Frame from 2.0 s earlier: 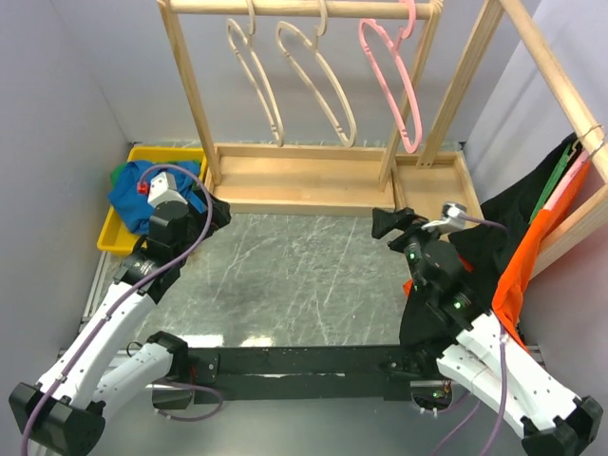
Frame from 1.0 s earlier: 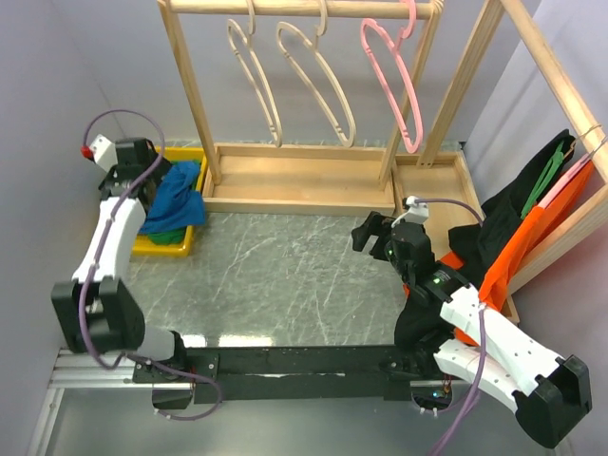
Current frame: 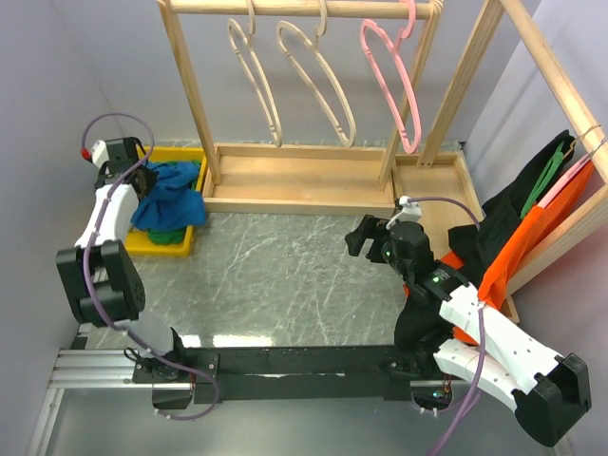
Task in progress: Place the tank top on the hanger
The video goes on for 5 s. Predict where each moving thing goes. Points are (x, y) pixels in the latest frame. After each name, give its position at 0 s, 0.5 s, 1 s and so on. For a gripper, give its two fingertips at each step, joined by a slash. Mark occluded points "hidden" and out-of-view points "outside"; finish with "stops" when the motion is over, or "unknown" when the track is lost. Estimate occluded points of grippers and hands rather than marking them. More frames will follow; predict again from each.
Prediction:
blue tank top: (166, 197) (157, 184) (229, 210) (283, 248) (311, 279) (311, 279) (309, 277) (294, 245) (294, 179) (298, 231) (294, 257)
robot's left gripper: (150, 183)/(150, 183) (136, 141)/(136, 141) (218, 151)/(218, 151) (278, 291)/(298, 293) (298, 212)/(315, 211) (307, 244)/(323, 245) (310, 241)/(310, 241) (256, 192)/(256, 192) (209, 111)/(210, 111) (251, 227)/(255, 227) (239, 231)/(259, 227)
robot's right gripper: (348, 236)/(376, 240) (347, 232)/(375, 235) (345, 225)/(373, 228) (345, 242)/(371, 246) (346, 249)/(366, 254) (342, 255)/(361, 262) (346, 245)/(346, 245) (347, 206)/(347, 206) (380, 115)/(380, 115) (337, 229)/(339, 229) (321, 261)/(338, 261)

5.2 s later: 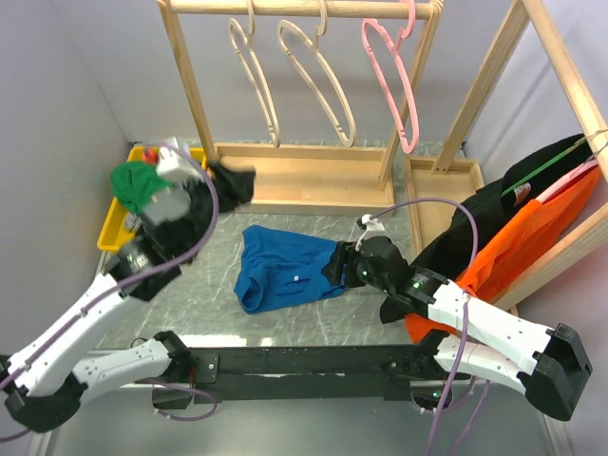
beige plastic hanger: (255, 76) (256, 76) (256, 76) (254, 76) (246, 78) (230, 85) (219, 92) (220, 101) (237, 132) (249, 157) (251, 168)
robot's left gripper: (229, 178)/(253, 171) (230, 66)/(263, 57) (242, 77)/(271, 74) (246, 82)/(274, 81) (250, 95)/(258, 94) (223, 74)/(223, 74) (221, 97)/(222, 97) (213, 115)/(213, 115) (222, 145)/(223, 145) (234, 170)/(235, 171) (231, 177)/(232, 177)
robot's right gripper: (322, 271)/(341, 270) (324, 274)/(344, 272) (321, 270)/(341, 268) (320, 279)/(340, 275) (320, 281)/(341, 277) (322, 280)/(342, 276) (324, 277)/(346, 271) (322, 267)/(344, 258) (331, 255)/(355, 246) (336, 269)/(359, 260) (324, 278)/(348, 267)

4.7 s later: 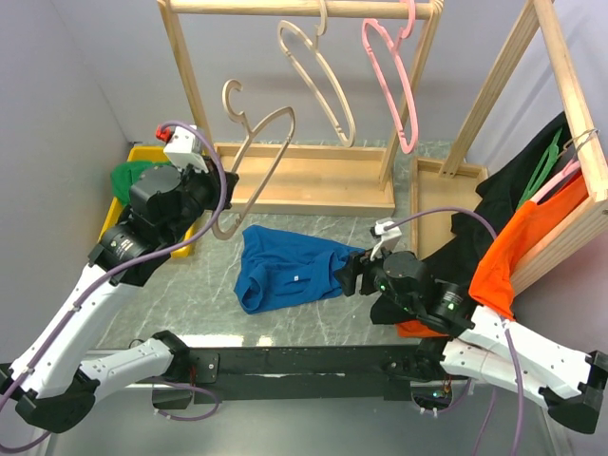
blue tank top: (293, 267) (293, 267) (293, 267) (293, 267) (293, 267) (293, 267) (296, 266) (298, 265) (299, 263) (302, 254) (303, 255)
beige plastic hanger: (252, 163) (250, 171) (246, 189) (243, 219) (247, 238) (250, 242) (254, 255) (256, 260) (258, 261) (247, 248) (237, 240)
robot's left gripper: (235, 175)/(235, 175) (233, 181)/(233, 181) (229, 192)/(229, 192) (224, 229)/(224, 229) (217, 260)/(217, 261) (219, 257)/(219, 258) (224, 264)/(225, 264) (228, 267)/(228, 268) (232, 270)/(232, 271) (223, 265)/(224, 265) (204, 246)/(205, 247)
robot's right gripper: (334, 272)/(357, 263) (317, 278)/(342, 267) (302, 287)/(326, 274) (304, 277)/(324, 273) (310, 265)/(330, 263) (314, 261)/(331, 261) (336, 247)/(336, 247) (335, 238)/(335, 238) (337, 234)/(337, 234) (330, 215)/(330, 215) (311, 212)/(311, 212)

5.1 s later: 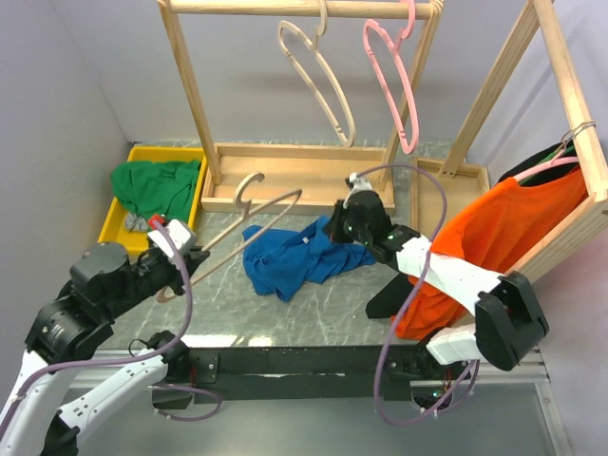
beige plastic hanger: (235, 238) (249, 254) (261, 255) (267, 252) (271, 248) (271, 246) (272, 256) (265, 251) (267, 252) (271, 255) (278, 254)
robot's left gripper: (209, 250)/(209, 251) (224, 262)/(224, 263) (237, 262)/(238, 262) (245, 259)/(246, 260) (245, 262)/(245, 263) (248, 259)/(248, 259) (246, 265)/(247, 265) (240, 259)/(241, 259) (240, 259)/(240, 260) (246, 261)/(247, 261) (251, 260)/(252, 261)
robot's right gripper: (323, 229)/(323, 229) (328, 233)/(328, 233) (330, 227)/(330, 227) (333, 222)/(333, 222) (338, 220)/(338, 220) (334, 216)/(341, 217) (344, 250)/(349, 251) (341, 245)/(353, 247) (338, 234)/(350, 236) (345, 236)/(345, 236) (344, 223)/(344, 223)

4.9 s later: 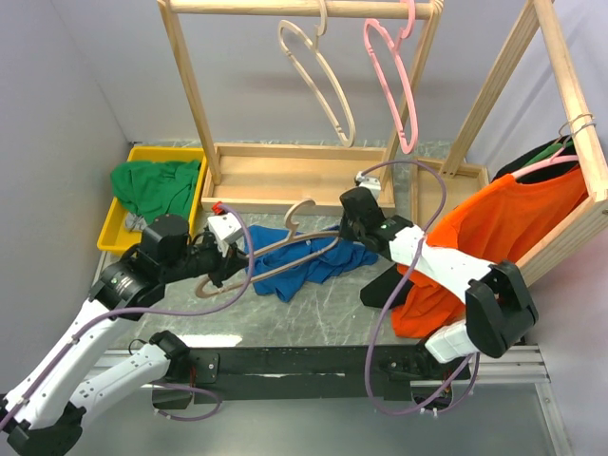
beige plastic hanger: (276, 255) (285, 251) (297, 245) (316, 235) (318, 227) (323, 235) (329, 246) (328, 248) (327, 248) (328, 249) (333, 244)
robot's left gripper: (250, 260)/(251, 260) (257, 257)/(257, 257) (268, 248)/(268, 248) (287, 241)/(288, 241) (296, 234)/(296, 234) (299, 234)/(299, 234) (304, 251)/(305, 251) (305, 254)/(306, 254) (303, 253)/(303, 254) (303, 254)/(303, 254) (294, 240)/(301, 244)
robot's right gripper: (345, 228)/(345, 228) (341, 221)/(341, 221) (338, 215)/(338, 215) (332, 209)/(332, 209) (329, 211)/(338, 212) (336, 218)/(354, 217) (325, 218)/(346, 214) (324, 218)/(342, 213) (325, 220)/(341, 215) (327, 218)/(333, 216) (333, 217)/(338, 216)

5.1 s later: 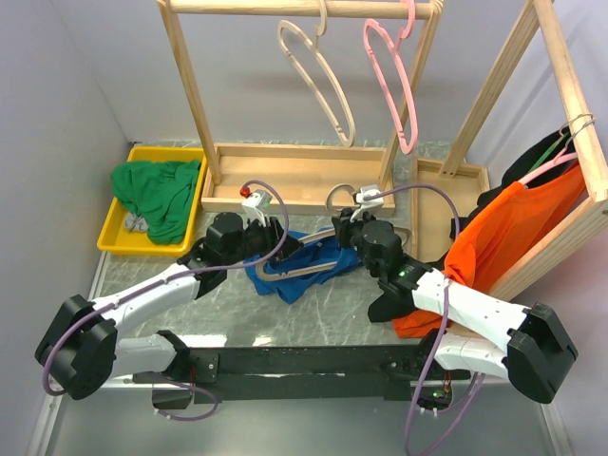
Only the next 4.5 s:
blue tank top: (303, 262) (302, 263) (300, 262) (299, 261) (301, 262) (301, 262) (301, 262) (295, 254) (289, 244) (283, 233)
beige plastic hanger: (334, 243) (329, 242) (334, 245) (340, 250) (344, 255) (350, 254) (356, 247) (342, 236) (318, 218) (298, 200)
robot's left gripper: (292, 240)/(301, 243) (268, 237)/(284, 234) (263, 236)/(281, 235) (246, 241)/(260, 237) (261, 262)/(273, 259) (267, 265)/(270, 264) (267, 261)/(267, 261) (268, 235)/(268, 235) (263, 195)/(263, 195) (250, 178)/(251, 178)
robot's right gripper: (334, 217)/(338, 216) (330, 213)/(335, 212) (334, 218)/(339, 217) (338, 223)/(343, 222) (341, 230)/(346, 228) (348, 228)/(353, 227) (357, 221)/(362, 220) (347, 222)/(353, 221) (319, 185)/(324, 184) (298, 172)/(304, 171)

